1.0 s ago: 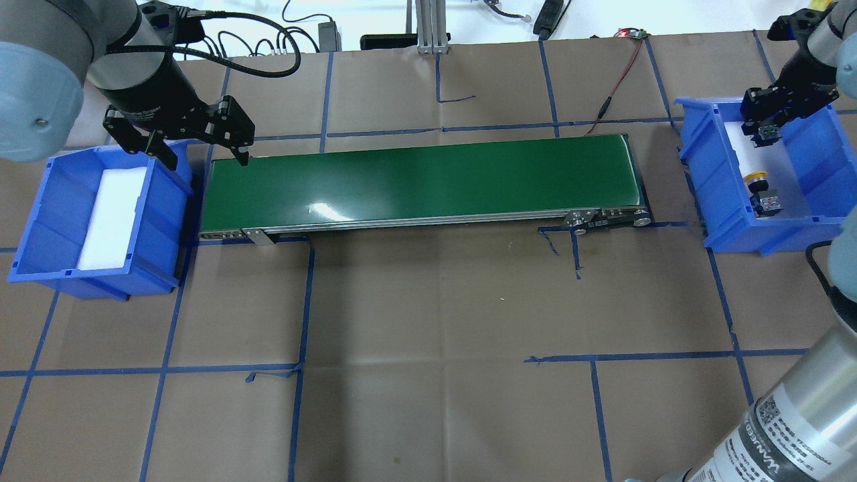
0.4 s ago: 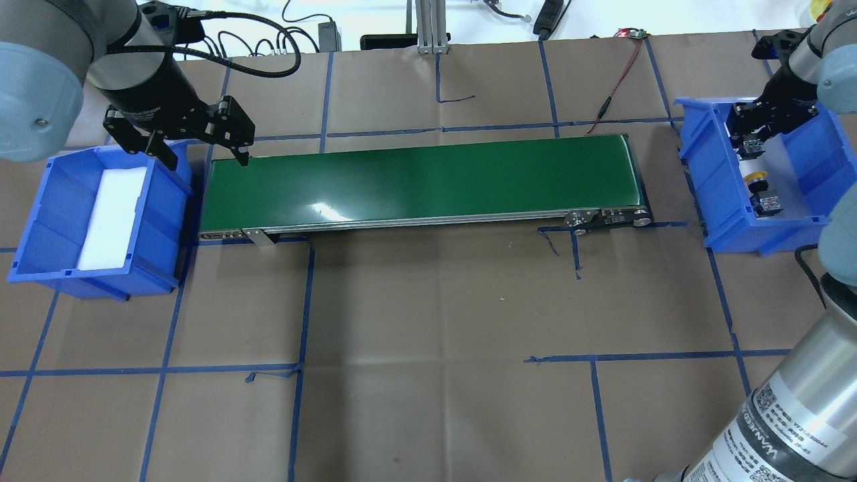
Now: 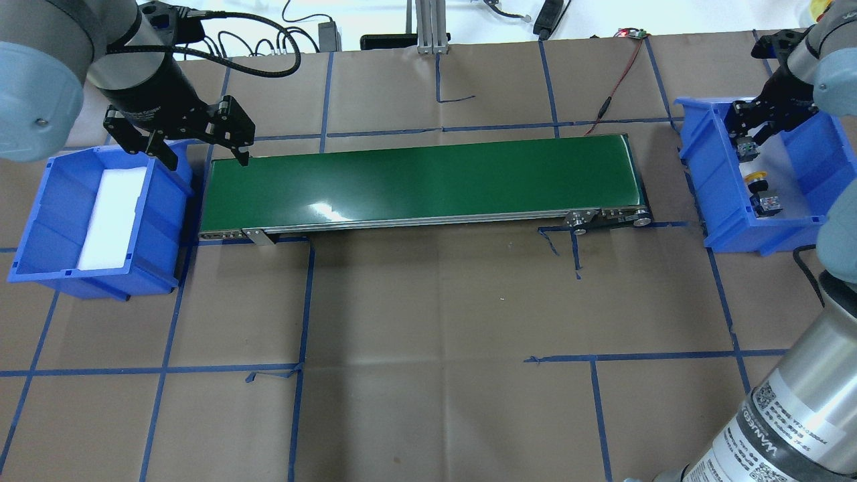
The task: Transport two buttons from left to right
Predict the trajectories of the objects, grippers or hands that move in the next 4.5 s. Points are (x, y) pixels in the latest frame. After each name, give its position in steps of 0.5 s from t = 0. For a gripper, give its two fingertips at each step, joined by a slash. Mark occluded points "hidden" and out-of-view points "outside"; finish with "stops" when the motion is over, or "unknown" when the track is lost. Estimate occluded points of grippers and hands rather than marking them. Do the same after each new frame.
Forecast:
robot's right gripper: (732, 140)/(758, 139) (726, 131)/(773, 130) (743, 104)/(795, 101) (734, 78)/(799, 75) (651, 125)/(722, 128) (621, 159)/(692, 160) (613, 141)/(687, 138) (612, 161)/(687, 159) (608, 167)/(682, 164) (605, 168)/(679, 165)

